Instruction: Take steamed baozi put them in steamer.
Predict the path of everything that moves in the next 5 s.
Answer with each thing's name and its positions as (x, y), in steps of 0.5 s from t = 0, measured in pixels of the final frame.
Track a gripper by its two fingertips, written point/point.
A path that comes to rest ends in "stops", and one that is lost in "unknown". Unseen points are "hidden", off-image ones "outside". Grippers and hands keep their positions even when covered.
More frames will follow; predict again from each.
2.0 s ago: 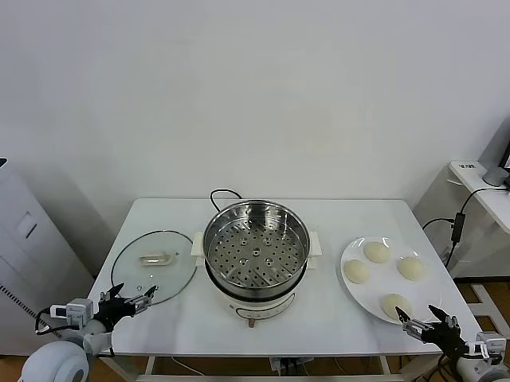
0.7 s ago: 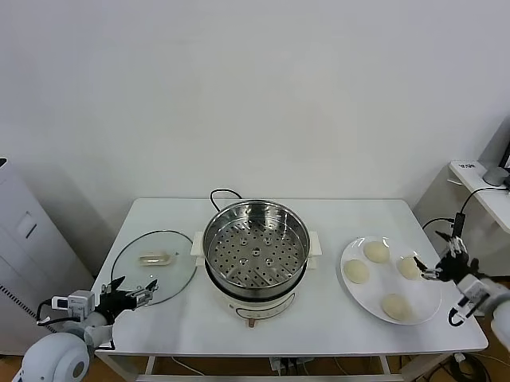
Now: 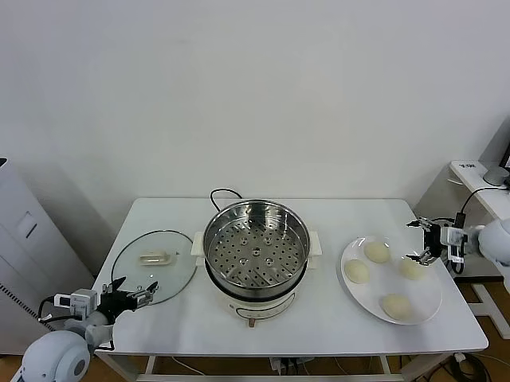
white steamed bun: (377, 251) (377, 251) (377, 251) (376, 251) (370, 247) (338, 223) (306, 200) (279, 185) (269, 203) (260, 220) (254, 230)
robot's left gripper: (125, 280)/(155, 284) (125, 281)/(155, 285) (128, 282)/(157, 286) (129, 284)/(159, 289) stops
robot's right gripper: (408, 228)/(408, 256) (390, 230)/(395, 257) (380, 237)/(388, 263) (378, 243)/(384, 263) (377, 246)/(381, 259) (362, 211)/(368, 225) (310, 177)/(322, 188) (262, 185)/(277, 192) (253, 214)/(269, 217) (248, 229)/(264, 231) (244, 227)/(269, 232)

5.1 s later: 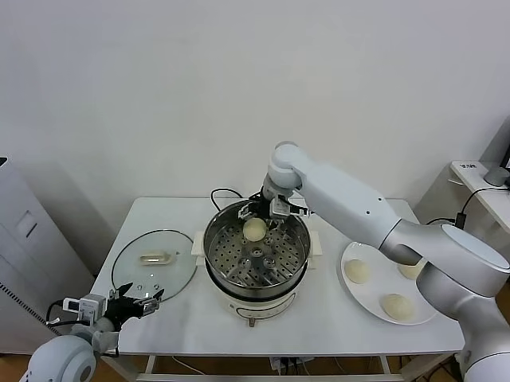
white steamed bun: (356, 271) (356, 271) (356, 271) (356, 271) (356, 271) (356, 271) (356, 271) (354, 256) (349, 229) (307, 214) (261, 223)
robot's right gripper: (244, 225)/(271, 231) (268, 208)/(297, 218) (322, 210)/(348, 232) (356, 232)/(372, 258) (361, 250)/(372, 277) (356, 257)/(366, 282) (356, 265)/(363, 282) (361, 257)/(367, 273) (344, 218)/(351, 234) (299, 208)/(303, 224) (260, 218)/(262, 234)

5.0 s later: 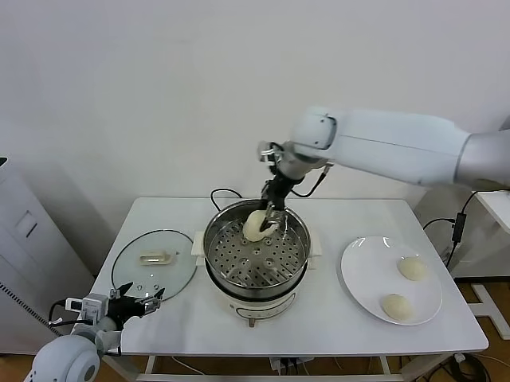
white steamed bun: (261, 223) (245, 238) (233, 251) stops
white steamed bun: (396, 306) (396, 306) (396, 306) (396, 306) (396, 306) (396, 306) (396, 306) (396, 306) (397, 306) (392, 293) (351, 237)
robot's right gripper: (260, 218)/(262, 234) (242, 236)/(242, 253) (236, 242)/(236, 262) (255, 227)/(258, 254) (326, 228)/(336, 256) (370, 253)/(384, 281) (386, 276)/(401, 304) (392, 290)/(405, 316) (396, 300)/(404, 318) (392, 286)/(400, 301) (342, 219)/(352, 233)

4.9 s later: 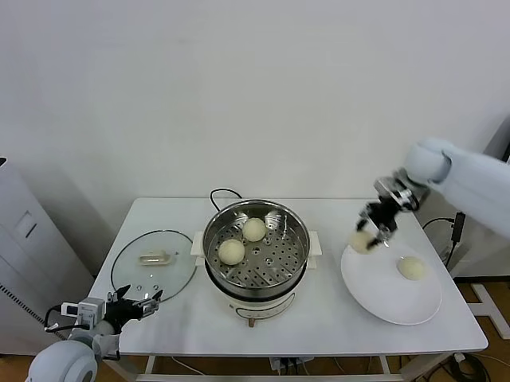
white steamed bun: (364, 242) (299, 217) (265, 247) (261, 267) (259, 274) stops
robot's right gripper: (356, 230)/(365, 245) (288, 208)/(303, 220) (259, 248)/(277, 252) (255, 271)/(273, 270) (250, 278)/(274, 275) (260, 235)/(292, 243) (326, 206)/(351, 227) (385, 220)/(405, 245) (405, 240)/(422, 265) (410, 257)/(425, 283) (408, 260)/(418, 282)

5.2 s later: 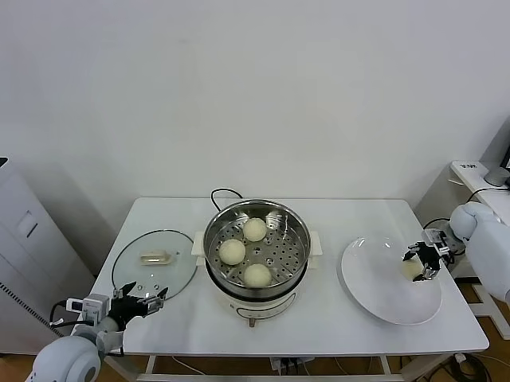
white steamed bun: (412, 268) (418, 267) (422, 246) (370, 220) (329, 222) (298, 228) (286, 238) (281, 247) stops
robot's left gripper: (135, 285)/(165, 290) (134, 284)/(164, 289) (131, 285)/(161, 289) (132, 285)/(162, 289) (133, 284)/(163, 289) (133, 284)/(163, 288) (133, 283)/(163, 287) (133, 284)/(163, 288) (131, 285)/(161, 289) (126, 281)/(157, 284) (124, 277)/(155, 279)
robot's right gripper: (408, 263)/(416, 281) (414, 264)/(420, 277) (414, 243)/(421, 256) (367, 216)/(373, 230) (322, 215)/(327, 229) (296, 223)/(298, 237) (285, 233)/(286, 247) (280, 241)/(281, 261) (282, 223)/(282, 250) (298, 195)/(291, 220) (326, 163)/(309, 182)

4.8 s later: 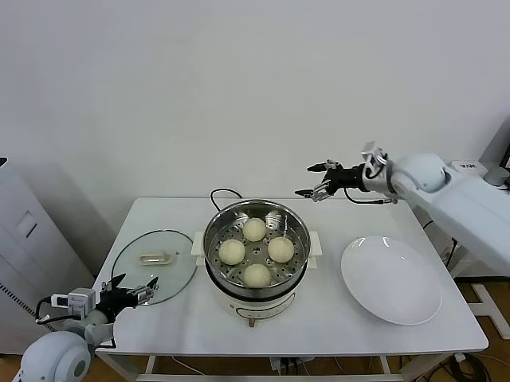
round glass lid: (155, 267) (155, 267) (155, 267) (155, 267) (155, 267) (155, 267) (155, 267) (150, 260) (144, 252) (128, 233) (135, 220)
robot's left gripper: (124, 278)/(155, 280) (123, 274)/(154, 277) (114, 266)/(145, 275) (116, 252)/(141, 270) (133, 247)/(146, 266) (143, 245)/(150, 263) (148, 238)/(153, 256) (150, 242)/(152, 250) (144, 238)/(145, 239) (121, 213)/(121, 214) (133, 194)/(134, 196)
robot's right gripper: (311, 172)/(298, 194) (349, 165)/(328, 179) (389, 202)/(363, 207) (408, 238)/(381, 238) (410, 252)/(384, 251) (407, 257)/(381, 256) (409, 261)/(383, 260) (411, 262)/(385, 261) (413, 261)/(386, 260) (412, 258)/(385, 257) (415, 255)/(387, 254)

